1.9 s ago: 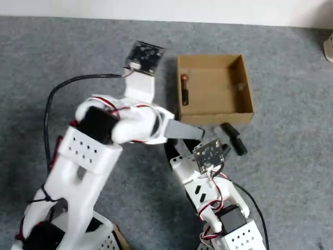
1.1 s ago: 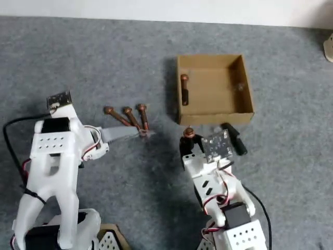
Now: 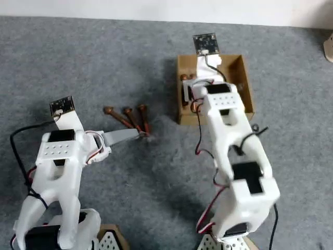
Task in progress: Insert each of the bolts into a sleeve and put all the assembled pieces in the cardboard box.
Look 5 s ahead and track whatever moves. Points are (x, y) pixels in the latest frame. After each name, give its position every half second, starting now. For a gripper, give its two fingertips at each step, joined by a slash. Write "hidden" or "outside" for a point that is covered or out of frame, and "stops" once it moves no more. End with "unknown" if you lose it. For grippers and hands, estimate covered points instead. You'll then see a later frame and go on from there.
copper bolt: (194, 90) (193, 95) stops
black sleeve: (239, 146) hidden hidden (239, 146) hidden hidden (221, 147) (221, 146) (221, 146) (219, 146) (217, 147)
left gripper: (87, 140)/(139, 133) (87, 140)/(139, 133) (87, 140)/(139, 133) (87, 140)/(139, 133) (87, 140)/(139, 133) (88, 138)/(141, 128) (88, 133)/(135, 115) (90, 129)/(116, 115) (98, 125)/(112, 116) (105, 122)/(117, 115) (109, 121)/(119, 116)
right gripper: (188, 94)/(201, 92) (205, 97)/(220, 96) (217, 115)/(234, 115) (227, 143)/(245, 143) (233, 147)/(245, 146) (235, 147)/(247, 146) (222, 148)/(234, 146) (217, 148)/(228, 145) (217, 147)/(228, 145) (215, 148)/(226, 145) (211, 149)/(223, 146)

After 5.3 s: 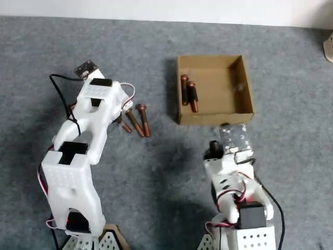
copper bolt: (119, 120) (128, 107) (136, 94) (146, 85) (157, 93) (168, 102) (168, 103) (169, 104) (168, 105) (170, 113) (174, 123)
black sleeve: (215, 148) (203, 140) (191, 133) (181, 127) (178, 128) (176, 129) (174, 131) (173, 133) (174, 133) (175, 132) (176, 134)
left gripper: (111, 121)/(120, 116) (122, 107)/(130, 104) (133, 93)/(140, 93) (143, 83)/(150, 85) (153, 90)/(161, 91) (164, 97)/(172, 97) (166, 99)/(174, 99) (167, 99)/(175, 99) (165, 101)/(174, 101) (166, 109)/(175, 109) (149, 117)/(183, 129)
right gripper: (209, 149)/(221, 146) (197, 141)/(209, 138) (184, 133)/(196, 130) (174, 126)/(185, 123) (172, 127)/(183, 124) (170, 128)/(181, 124) (168, 130)/(179, 126) (167, 131)/(178, 128) (168, 130)/(179, 127) (170, 129)/(181, 126) (170, 131)/(182, 127)

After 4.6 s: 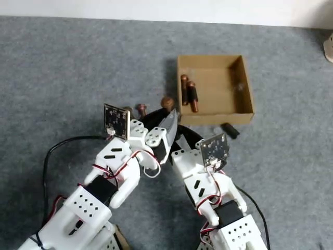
copper bolt: (170, 113) (175, 126) (195, 129) (198, 110) hidden hidden (211, 103) (205, 102) (201, 101) stops
black sleeve: (175, 132) (177, 134) (194, 134) (198, 114) hidden hidden (212, 100) (205, 99) (201, 98) stops
left gripper: (166, 109)/(175, 109) (145, 119)/(185, 134) (106, 132)/(157, 140) (97, 136)/(149, 141) stops
right gripper: (170, 129)/(181, 126) (170, 131)/(182, 128) (188, 131)/(200, 129) (191, 115)/(203, 114) (197, 106)/(209, 105) (205, 100)/(217, 99) (222, 106)/(239, 108) (232, 122)/(251, 127) (227, 139)/(245, 143) (220, 147)/(238, 151) (218, 148)/(236, 152)

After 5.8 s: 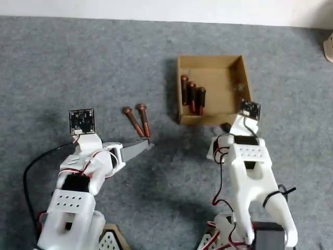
left gripper: (97, 136)/(149, 141) (97, 136)/(149, 141) (97, 136)/(149, 141) (97, 136)/(149, 141) (97, 136)/(149, 140) (95, 136)/(147, 135) (93, 137)/(145, 135) (92, 139)/(143, 135) (91, 140)/(142, 135) (90, 139)/(142, 134) (95, 136)/(142, 129)
right gripper: (215, 151)/(233, 155) (217, 149)/(234, 153) (219, 148)/(234, 152) (215, 152)/(231, 155) (203, 163)/(219, 163) (199, 165)/(216, 164) (209, 157)/(226, 156) (219, 148)/(236, 148) (220, 148)/(236, 149) (218, 151)/(231, 151) (218, 152)/(230, 151)

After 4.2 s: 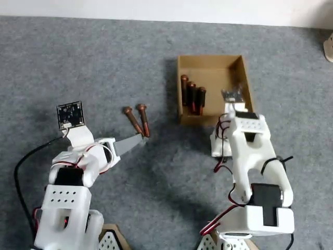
copper bolt: (134, 122) (134, 122) (134, 122) (134, 122) (134, 122) (134, 122) (133, 123) (133, 123) (129, 126) (120, 131) (123, 128)
left gripper: (91, 140)/(142, 135) (90, 139)/(142, 134) (98, 135)/(143, 125) (106, 130)/(143, 116) (114, 126)/(144, 107) (112, 127)/(143, 107) (103, 131)/(131, 117) (106, 129)/(130, 117) (109, 127)/(126, 119) (111, 126)/(121, 123) (117, 121)/(125, 120)
right gripper: (219, 151)/(233, 151) (218, 152)/(230, 151) (218, 152)/(230, 151) (218, 152)/(229, 151) (217, 152)/(229, 152) (217, 152)/(229, 152) (217, 152)/(229, 152) (217, 152)/(229, 152) (217, 152)/(229, 152) (217, 152)/(229, 152) (211, 149)/(222, 147)

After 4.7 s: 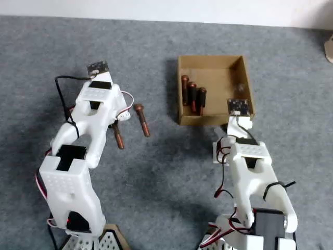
copper bolt: (116, 133) (127, 124) (138, 116) (151, 113) (164, 112) (171, 111) (171, 115) (176, 124) (187, 134) (198, 143) (209, 128)
black sleeve: hidden hidden (198, 137) (193, 136) (185, 135) (180, 135) (177, 137) (179, 138) (189, 143) (198, 147) (209, 129)
left gripper: (111, 126)/(119, 124) (122, 118)/(130, 118) (133, 109)/(141, 111) (145, 105)/(154, 106) (157, 102)/(166, 102) (164, 100)/(173, 100) (164, 105)/(173, 105) (162, 115)/(174, 116) (134, 124)/(158, 127) (106, 133)/(143, 137) (96, 137)/(137, 143)
right gripper: (217, 152)/(229, 152) (206, 146)/(218, 145) (194, 140)/(206, 138) (186, 138)/(198, 134) (179, 136)/(191, 132) (174, 135)/(186, 131) (171, 137)/(183, 132) (173, 138)/(184, 133) (182, 144)/(194, 140) (192, 149)/(204, 146) (203, 134)/(215, 132)

